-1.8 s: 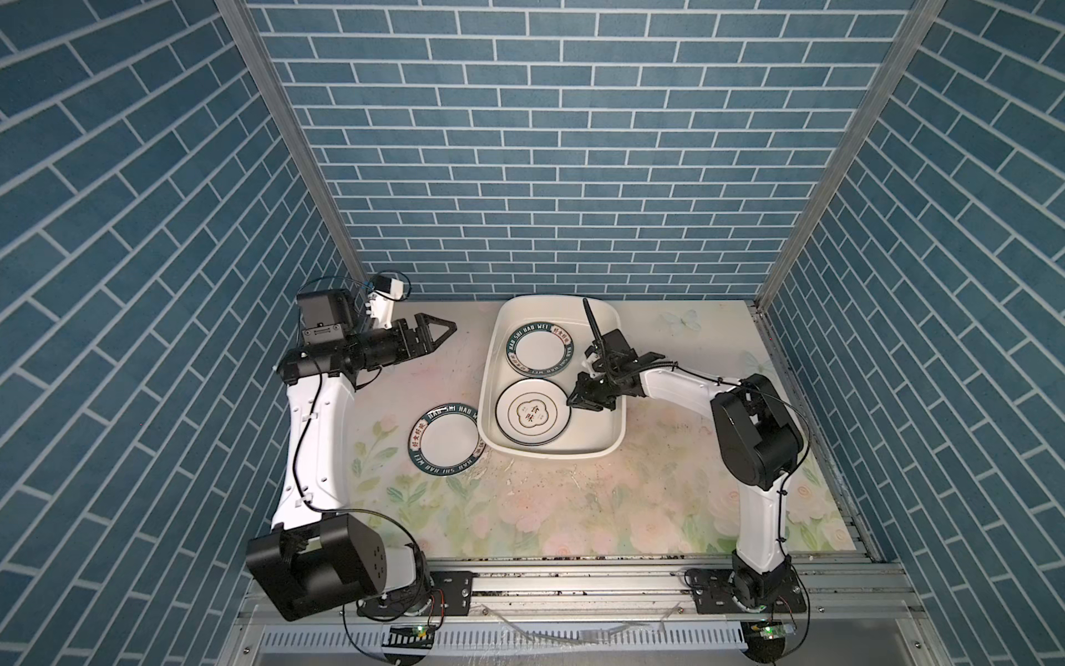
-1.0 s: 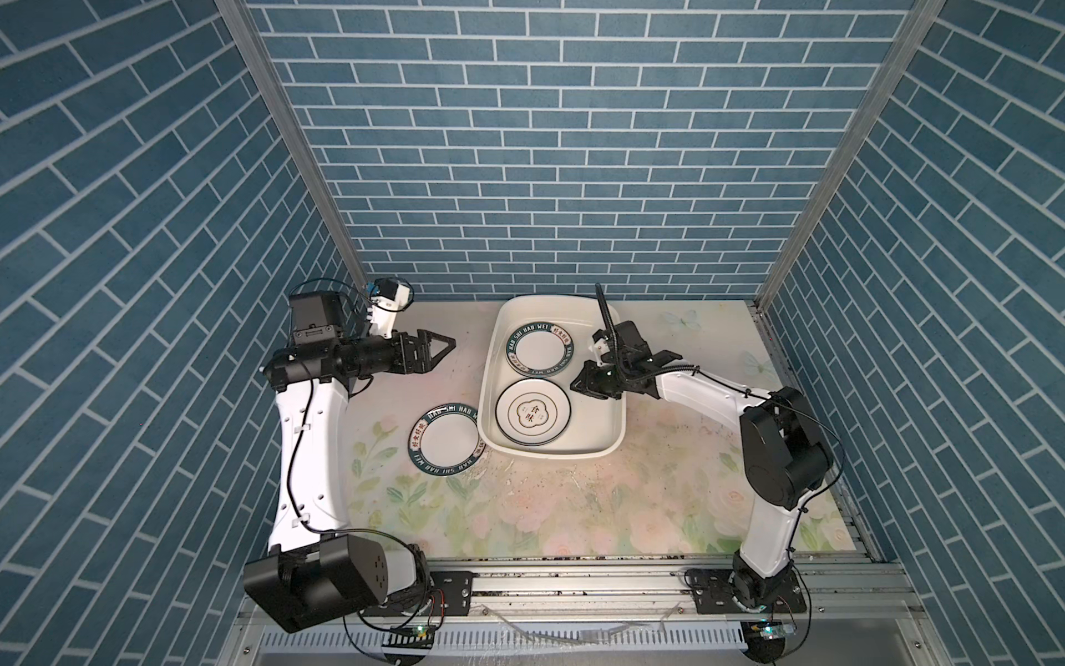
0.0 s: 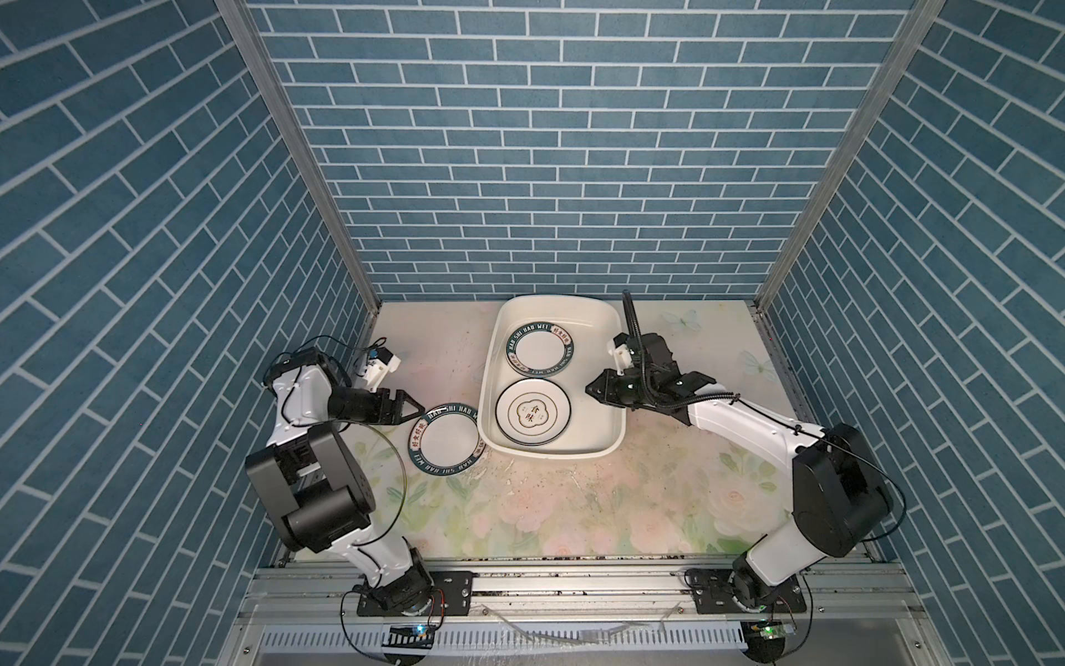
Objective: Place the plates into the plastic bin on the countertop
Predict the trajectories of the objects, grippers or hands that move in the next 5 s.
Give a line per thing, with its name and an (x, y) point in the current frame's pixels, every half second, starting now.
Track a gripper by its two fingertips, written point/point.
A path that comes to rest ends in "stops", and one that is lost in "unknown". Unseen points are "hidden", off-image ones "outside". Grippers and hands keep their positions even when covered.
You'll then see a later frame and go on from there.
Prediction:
green-rimmed white plate: (448, 440) (448, 440) (448, 440) (448, 440) (448, 441) (449, 444) (449, 446) (451, 448) (438, 440) (428, 421) (425, 388)
robot's left gripper: (399, 413)/(423, 412) (396, 422)/(420, 421) (407, 427)/(425, 426) (416, 430)/(431, 428) (420, 432)/(430, 431) (420, 433)/(427, 433) (421, 435)/(424, 434) (421, 436)/(423, 436) (407, 426)/(408, 426) (396, 406)/(397, 406) (388, 383)/(390, 383)

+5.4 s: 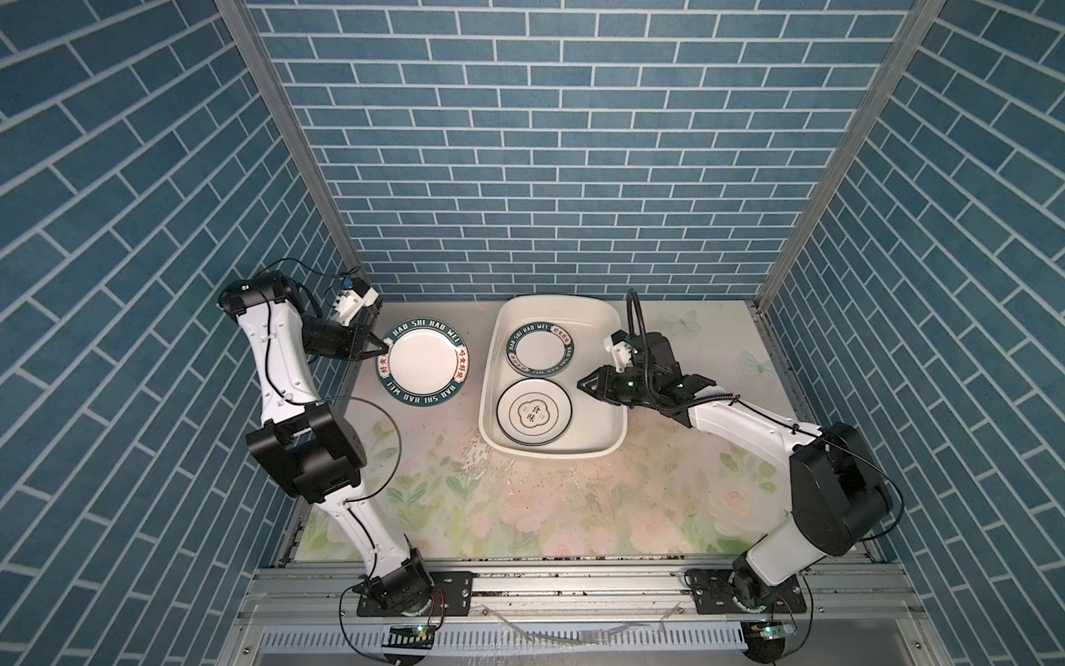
green-rimmed white plate: (423, 361) (474, 356) (490, 357) (505, 358) (514, 359) (518, 360) (521, 360) (521, 360) (524, 361) (531, 354) (538, 347)
robot's left gripper: (386, 350)/(388, 350) (435, 342)/(437, 342) (455, 341)/(457, 341) (471, 342)/(473, 342) (479, 343)/(481, 343) (481, 343)/(483, 343) (485, 343)/(486, 343) (484, 342)/(487, 343) (475, 341)/(496, 347) (444, 333)/(473, 340) (431, 344)/(462, 354)
robot's right gripper: (579, 383)/(585, 386) (567, 361)/(571, 363) (567, 356)/(571, 359) (564, 361)/(570, 364) (562, 362)/(568, 364) (558, 365)/(563, 367) (558, 362)/(561, 363) (558, 361)/(558, 361) (559, 364)/(559, 364) (571, 371)/(572, 371) (576, 352)/(576, 352)

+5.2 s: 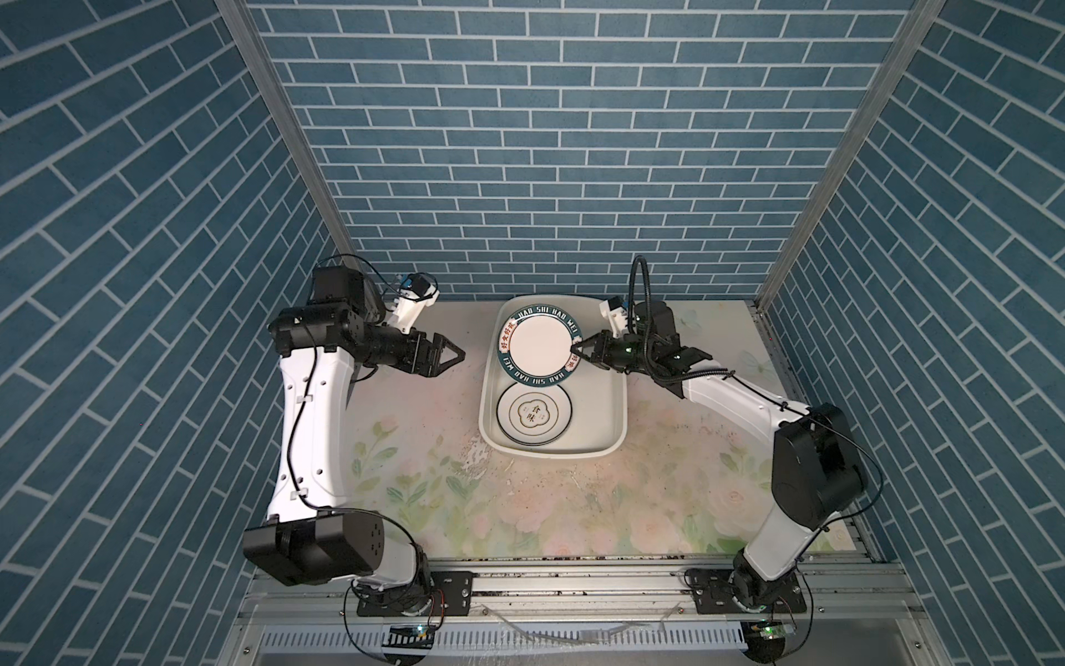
robot's left gripper: (432, 347)/(463, 356) (435, 337)/(465, 348) (440, 329)/(469, 337) stops

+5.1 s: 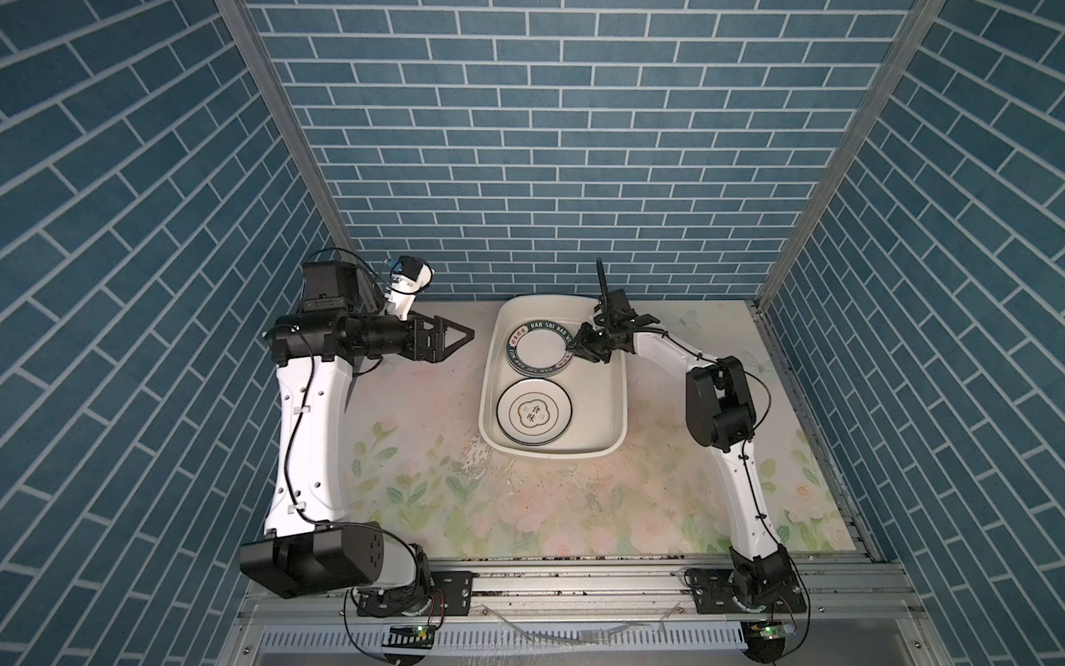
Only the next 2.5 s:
robot's left gripper: (442, 326)/(472, 334) (423, 362)/(458, 361) (401, 376)/(440, 368) (387, 390)/(426, 379) (392, 389)/(430, 380) (408, 404)/(447, 400)
robot's right gripper: (565, 348)/(572, 352) (573, 293)/(588, 299) (640, 327)/(676, 336) (723, 390)/(763, 404) (725, 401)/(765, 413) (726, 400)/(766, 411)

